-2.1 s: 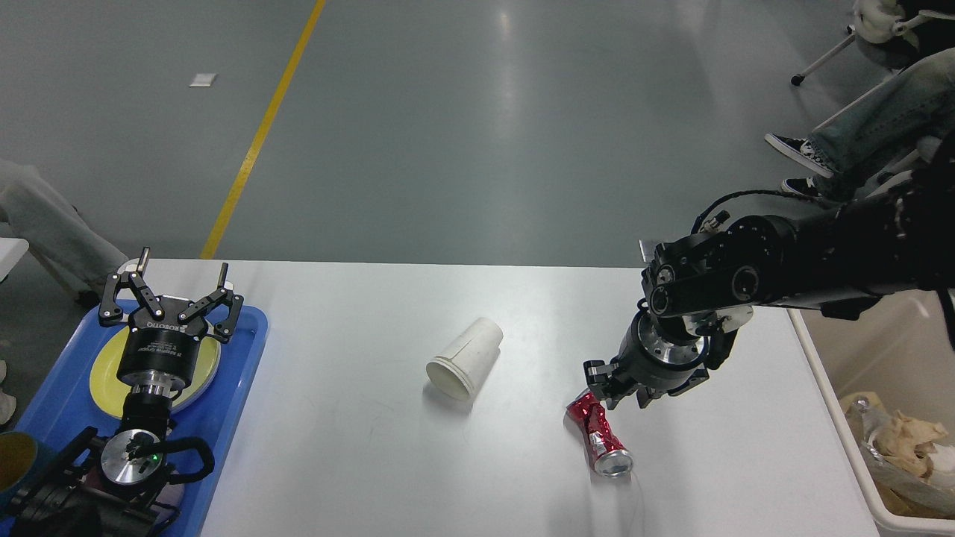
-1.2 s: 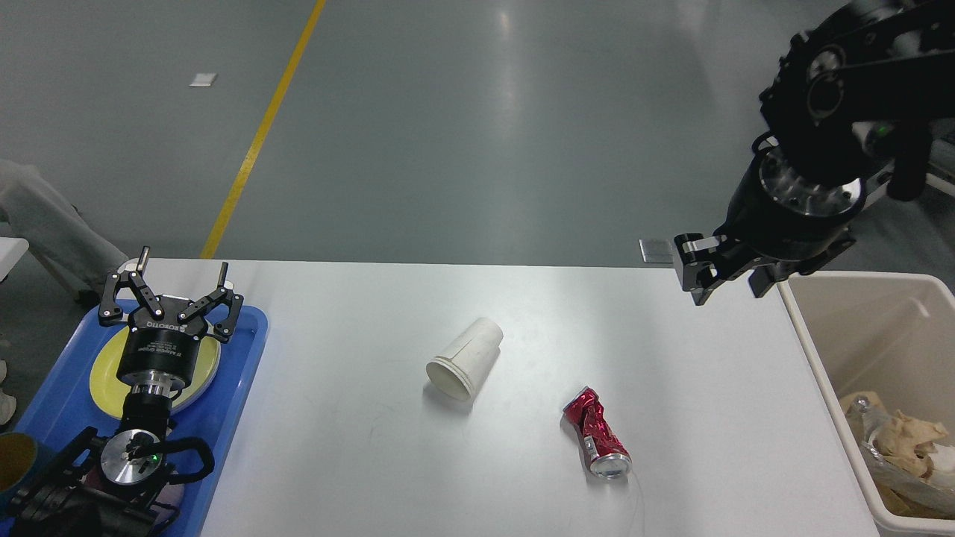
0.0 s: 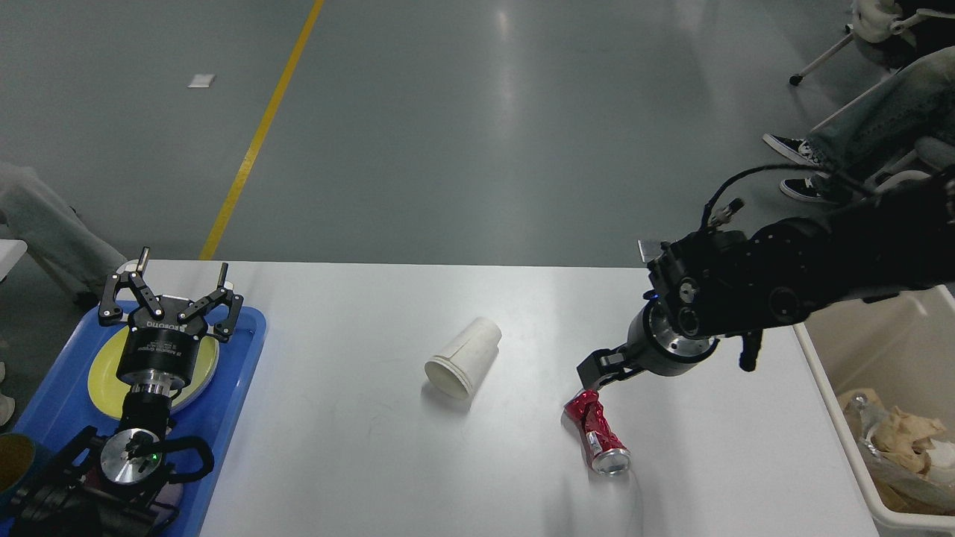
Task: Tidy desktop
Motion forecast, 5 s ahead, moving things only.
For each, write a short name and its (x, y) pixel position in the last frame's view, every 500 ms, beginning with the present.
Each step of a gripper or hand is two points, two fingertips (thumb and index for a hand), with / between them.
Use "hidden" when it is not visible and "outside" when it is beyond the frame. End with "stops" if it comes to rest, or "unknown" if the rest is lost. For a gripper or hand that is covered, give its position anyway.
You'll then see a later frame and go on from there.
crushed red soda can: (598, 433) (598, 433) (598, 433) (598, 433) (597, 437) (607, 426) (685, 372) (777, 317) (928, 351) (952, 414) (934, 443)
robot's right gripper: (597, 376)/(660, 359) (560, 433)/(615, 414) (569, 436)/(615, 422) (574, 442)/(611, 431) (593, 448)/(593, 448) (595, 437)/(595, 437) (688, 373)/(688, 373) (755, 328)/(755, 328) (940, 352)/(940, 352) outside (896, 442)/outside

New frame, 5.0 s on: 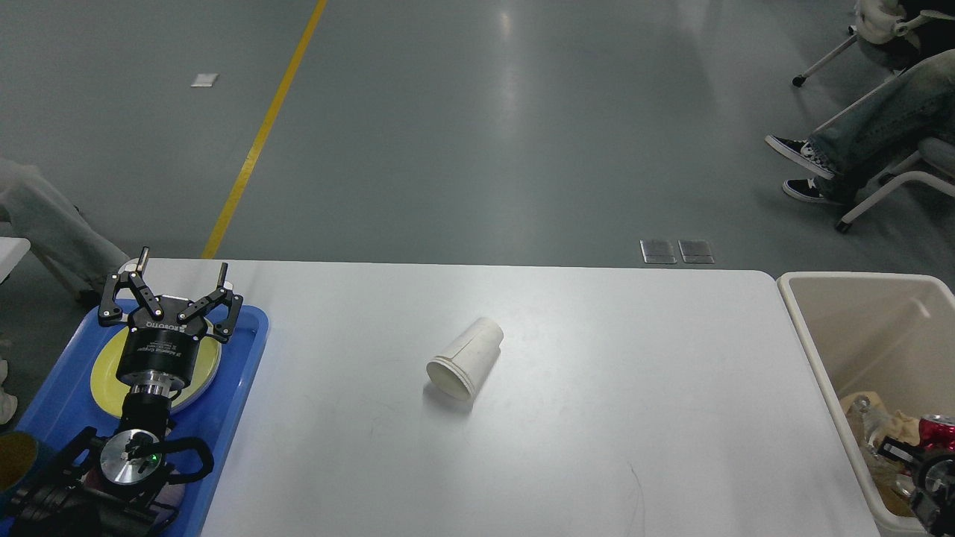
robot's right gripper: (896, 442)/outside (896, 439)/outside (880, 367)/outside (773, 313)/(858, 301) (728, 337)/(817, 317) (597, 334)/(669, 317) (452, 316)/(508, 335) (446, 342)/(487, 381) (447, 349)/(486, 389) (444, 332)/(472, 375) (445, 344)/(473, 386)

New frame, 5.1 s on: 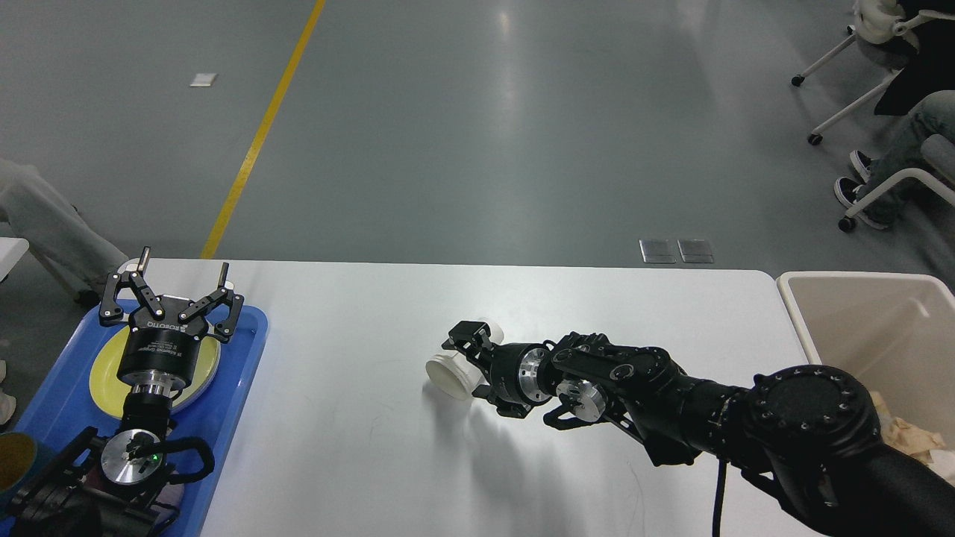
white paper cup: (464, 358) (464, 358) (462, 357) (458, 354) (456, 353) (456, 353) (456, 354) (462, 358) (505, 395) (515, 401) (514, 402)
human hand on the left: outside outside outside outside outside outside outside (313, 220)/(333, 242) (454, 327)/(471, 350) (397, 203)/(405, 218) (299, 68)/(304, 81)
human hand on the right: outside outside outside outside outside outside (87, 54)/(101, 63) (188, 87)/(198, 92) outside outside outside
robot's right gripper: (445, 344)/(473, 387) (443, 353)/(469, 393) (448, 364)/(462, 386) (448, 385)/(448, 385) (439, 381)/(457, 406) (488, 321)/(542, 340) (667, 289)/(750, 283) (746, 307)/(847, 302) (726, 310)/(819, 309) (558, 350)/(621, 360) (508, 349)/(542, 400)

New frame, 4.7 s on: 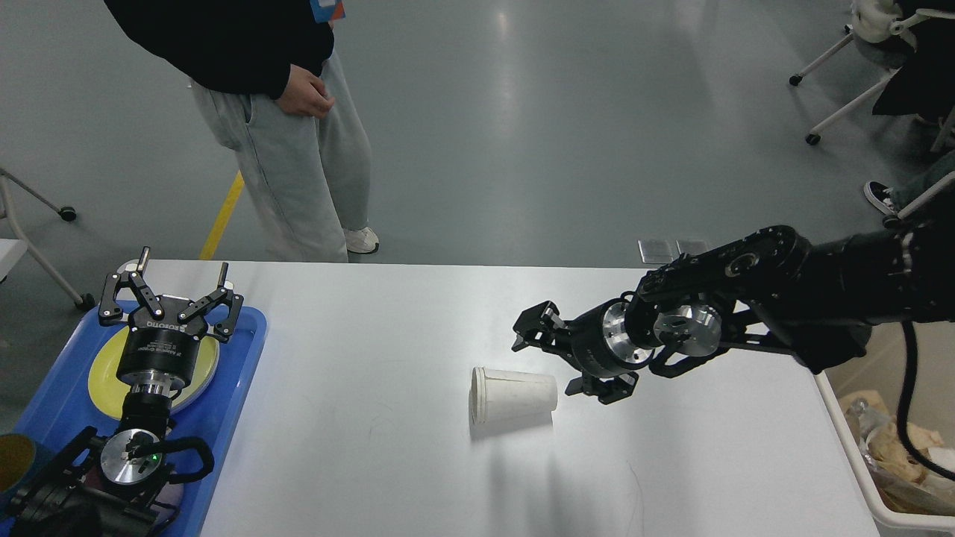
white paper cup: (513, 397) (515, 406) (514, 404) (512, 404) (511, 399) (608, 361) (754, 319) (876, 295) (929, 384) (952, 466) (949, 472)
human hand on the left: (328, 94)/(331, 107) (278, 49)/(285, 62) (215, 35)/(221, 47) (184, 19)/(189, 28) (186, 11)/(190, 20) (197, 12)/(203, 22) outside outside outside (338, 6)/(341, 17) (412, 36)/(409, 49)
human hand on the right: outside (327, 10)/(330, 30) (328, 8)/(330, 23) (319, 5)/(321, 15) (315, 1)/(317, 9) outside outside outside outside outside (491, 4)/(495, 13)
robot's right gripper: (520, 343)/(571, 378) (497, 361)/(523, 415) (485, 367)/(501, 422) (494, 404)/(494, 404) (494, 401)/(494, 401) (562, 381)/(562, 381) (747, 341)/(747, 341) (867, 314)/(867, 314) outside outside (915, 454)/outside

